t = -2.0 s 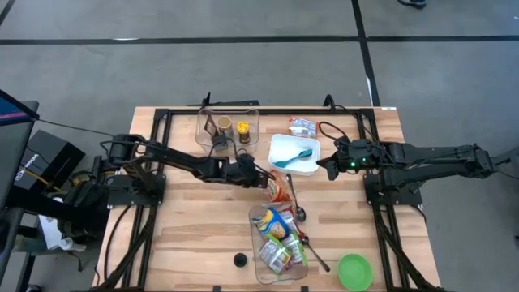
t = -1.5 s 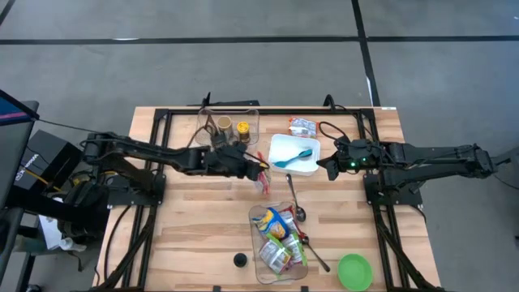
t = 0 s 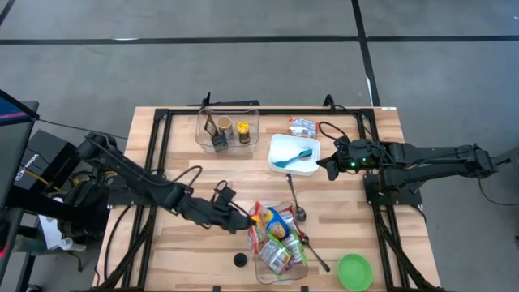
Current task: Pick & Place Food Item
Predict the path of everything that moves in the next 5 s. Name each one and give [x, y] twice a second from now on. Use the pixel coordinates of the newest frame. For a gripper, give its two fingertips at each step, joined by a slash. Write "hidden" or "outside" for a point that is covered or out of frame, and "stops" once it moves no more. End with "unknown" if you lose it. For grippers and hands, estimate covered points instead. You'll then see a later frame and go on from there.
robot's left gripper: [256, 222]/[256, 222] [260, 225]/[260, 225] [263, 215]/[263, 215] [262, 214]/[263, 214] [261, 212]/[265, 213] [260, 208]/[266, 211] [256, 199]/[258, 204] [253, 229]/[253, 229] [254, 240]/[254, 240] [256, 233]/[256, 233] [254, 232]/[254, 232]

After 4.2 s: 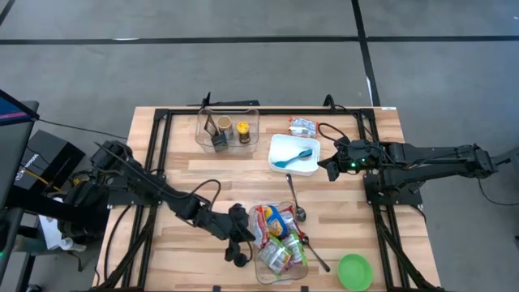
robot's left gripper: [255, 239]/[255, 239] [254, 228]/[254, 228] [254, 233]/[254, 233] [253, 234]/[253, 234] [253, 231]/[253, 231] [251, 199]/[251, 199] [245, 163]/[245, 163] [246, 153]/[246, 153] [247, 175]/[247, 175] [255, 222]/[255, 222] [255, 252]/[255, 252]

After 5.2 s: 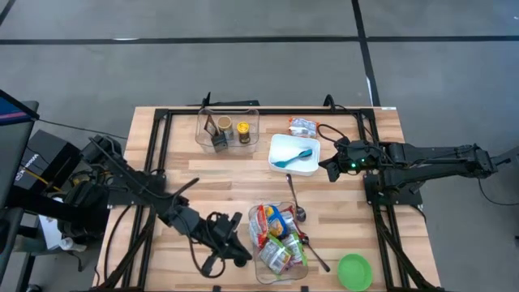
robot's left gripper: [251, 259]/[251, 259] [238, 278]/[238, 278] [240, 277]/[240, 277] [241, 273]/[241, 273] [240, 273]/[240, 273] [243, 277]/[243, 277] [231, 257]/[231, 257] [225, 250]/[225, 250] [233, 261]/[233, 261] [249, 269]/[249, 269] [243, 260]/[243, 260]

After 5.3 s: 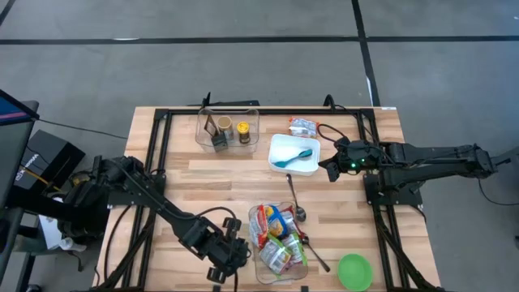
robot's left gripper: [237, 254]/[237, 254] [244, 259]/[244, 259] [251, 263]/[251, 263] [244, 257]/[244, 257] [245, 257]/[245, 259] [246, 250]/[243, 266] [246, 249]/[243, 267] [243, 255]/[236, 272] [243, 255]/[237, 272] stops

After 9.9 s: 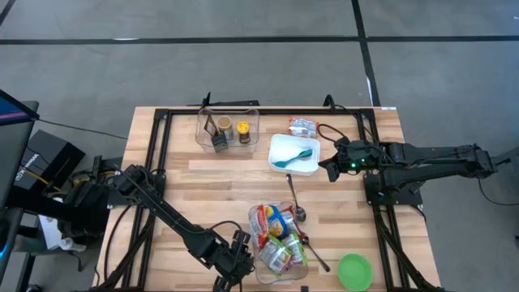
black-lidded spice jar: hidden hidden hidden [239, 226] [241, 209] hidden [230, 125] hidden hidden hidden hidden
robot's left gripper: [247, 260]/[243, 272] [247, 260]/[243, 272] [246, 253]/[242, 267] [239, 219]/[237, 233] [247, 183]/[249, 196] [236, 127]/[243, 136] [235, 111]/[243, 117] [230, 124]/[238, 130] [229, 128]/[237, 133] [231, 132]/[239, 137] [231, 132]/[240, 137]

